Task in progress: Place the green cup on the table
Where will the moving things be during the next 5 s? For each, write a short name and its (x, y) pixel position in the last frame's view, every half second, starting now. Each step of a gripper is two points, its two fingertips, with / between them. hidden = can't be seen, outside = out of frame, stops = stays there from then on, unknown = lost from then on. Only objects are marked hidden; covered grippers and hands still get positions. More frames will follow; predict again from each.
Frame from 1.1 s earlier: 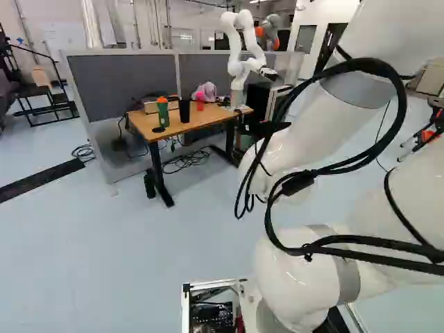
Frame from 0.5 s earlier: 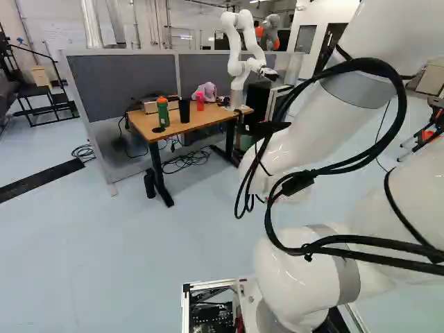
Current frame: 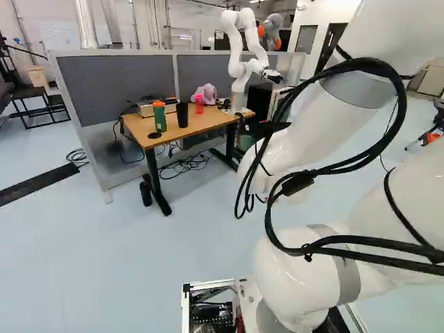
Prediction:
green cup: (250, 144) (250, 144) (250, 144) (249, 142) (245, 138) (240, 133) (228, 132) (217, 132) (213, 134) (212, 137) (211, 140)
black robot gripper: (237, 151)/(258, 145) (237, 151)/(258, 145) (237, 151)/(258, 145) (236, 149)/(257, 144) (232, 144)/(253, 140) (229, 139)/(248, 135) (217, 137)/(235, 133) (208, 137)/(224, 132) (204, 139)/(221, 134) (203, 141)/(219, 136) (201, 143)/(218, 138)

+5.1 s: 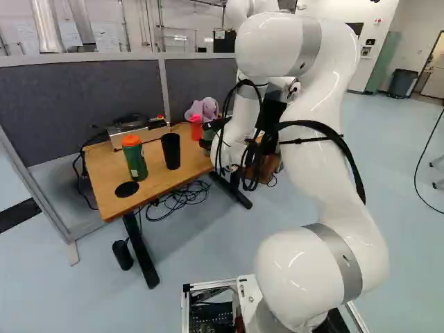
black robot gripper: (201, 143)/(218, 138) (197, 144)/(222, 136) (196, 144)/(223, 135) (196, 142)/(224, 134) (198, 142)/(226, 133) (201, 147)/(230, 138) (205, 150)/(235, 141) (211, 150)/(242, 142) (217, 150)/(248, 142) (223, 152)/(256, 143) (226, 153)/(260, 145)

